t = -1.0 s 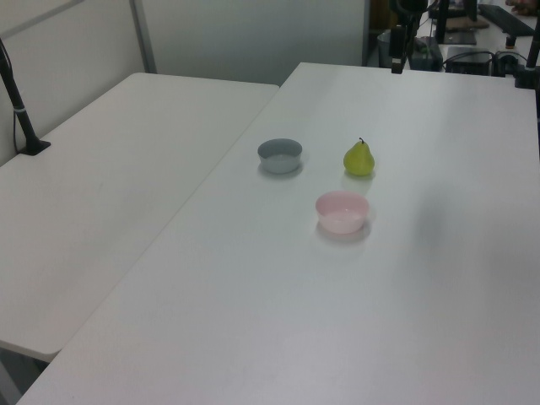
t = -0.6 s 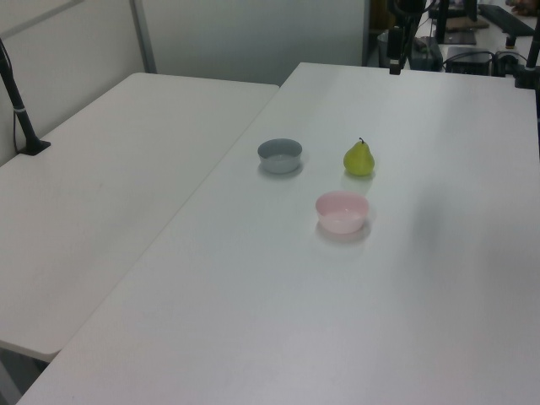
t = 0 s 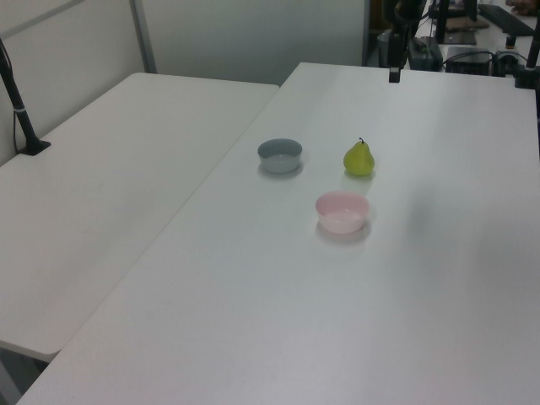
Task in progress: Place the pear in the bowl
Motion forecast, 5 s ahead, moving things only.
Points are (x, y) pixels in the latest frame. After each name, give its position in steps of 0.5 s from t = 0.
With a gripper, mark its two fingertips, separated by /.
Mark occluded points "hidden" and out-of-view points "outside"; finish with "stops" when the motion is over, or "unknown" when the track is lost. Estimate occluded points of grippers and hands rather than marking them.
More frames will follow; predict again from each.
green pear: (359, 159) (359, 159) (359, 159) (359, 159) (359, 159) (359, 159) (359, 156) (360, 134) (362, 107) (357, 113) (349, 142)
gripper: (400, 65)/(394, 82) (385, 88)/(381, 103) (371, 118)/(367, 135) (365, 142)/(360, 160) (364, 148)/(357, 167) (363, 151)/(358, 167) (363, 150)/(358, 166) (365, 124)/(360, 140) (368, 93)/(363, 109) (362, 103)/(356, 119) (353, 133)/(347, 152)

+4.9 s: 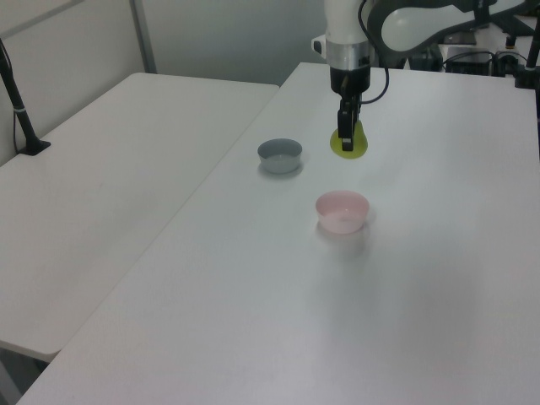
green pear: (348, 139) (350, 160) (343, 182) (343, 192) (342, 201) (343, 207) stops
gripper: (353, 130)/(348, 148) (354, 152)/(349, 172) (346, 174)/(342, 194) (345, 182)/(341, 202) (344, 192)/(340, 212) (343, 195)/(340, 215) (343, 190)/(338, 213) (343, 163)/(336, 186) (379, 82)/(367, 101) (406, 49)/(392, 66) (406, 48)/(391, 64)

